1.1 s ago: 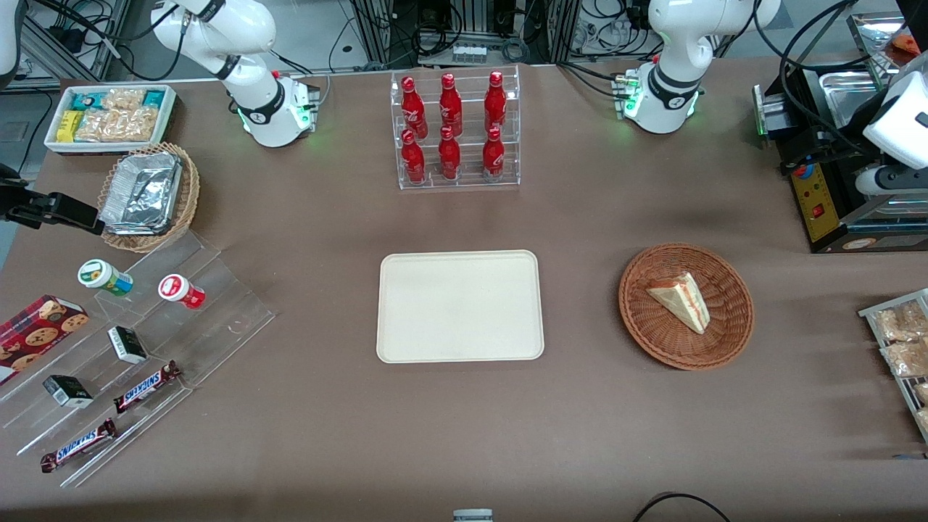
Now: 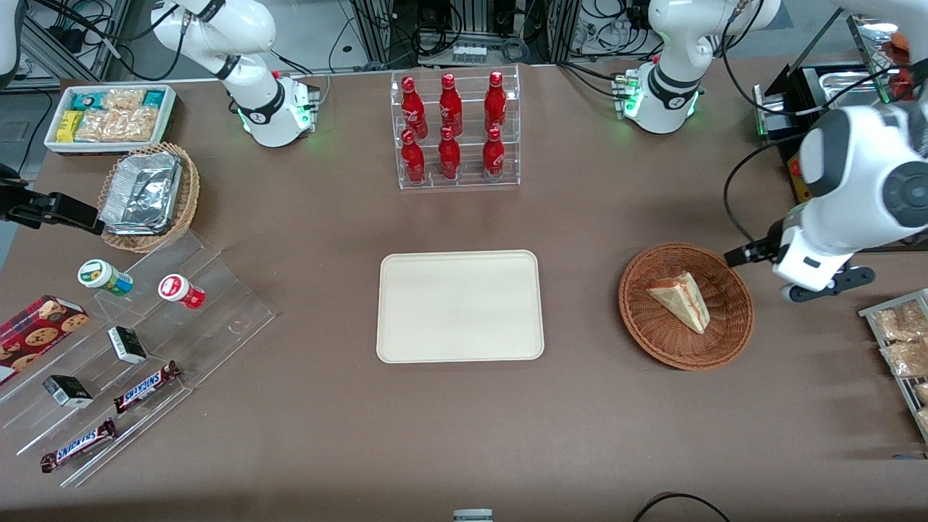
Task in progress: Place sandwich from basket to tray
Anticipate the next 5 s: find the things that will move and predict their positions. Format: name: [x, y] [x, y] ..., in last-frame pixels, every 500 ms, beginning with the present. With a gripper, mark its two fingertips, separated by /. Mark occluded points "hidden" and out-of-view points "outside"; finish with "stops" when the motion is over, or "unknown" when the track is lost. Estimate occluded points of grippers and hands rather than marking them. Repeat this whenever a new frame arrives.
triangular sandwich: [682, 300] [682, 300] [682, 300] [682, 300] [682, 300] [665, 290] [605, 278] [530, 284] [497, 294] [464, 303] [460, 303]
gripper: [734, 259]/[780, 246] [700, 283]/[730, 257] [681, 289]/[708, 264] [669, 301]/[696, 277] [672, 300]/[684, 288] [672, 280]/[679, 274] [600, 259]/[608, 256] [511, 259]/[519, 258] [466, 281]/[473, 281] [458, 290]/[467, 290] [440, 293]/[476, 293]

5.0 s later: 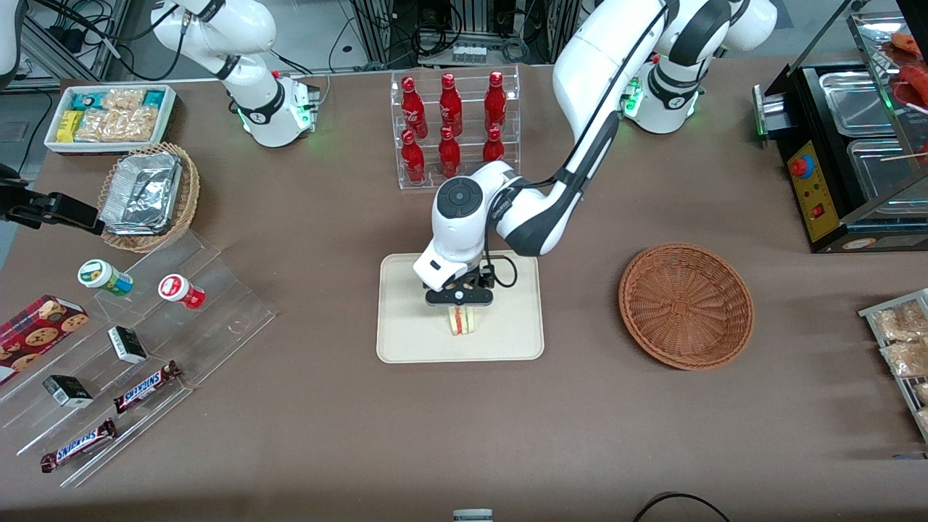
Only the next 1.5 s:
gripper: [440, 293]/[476, 293] [488, 289]/[533, 277] [611, 261]/[662, 241] [703, 233]/[760, 217]

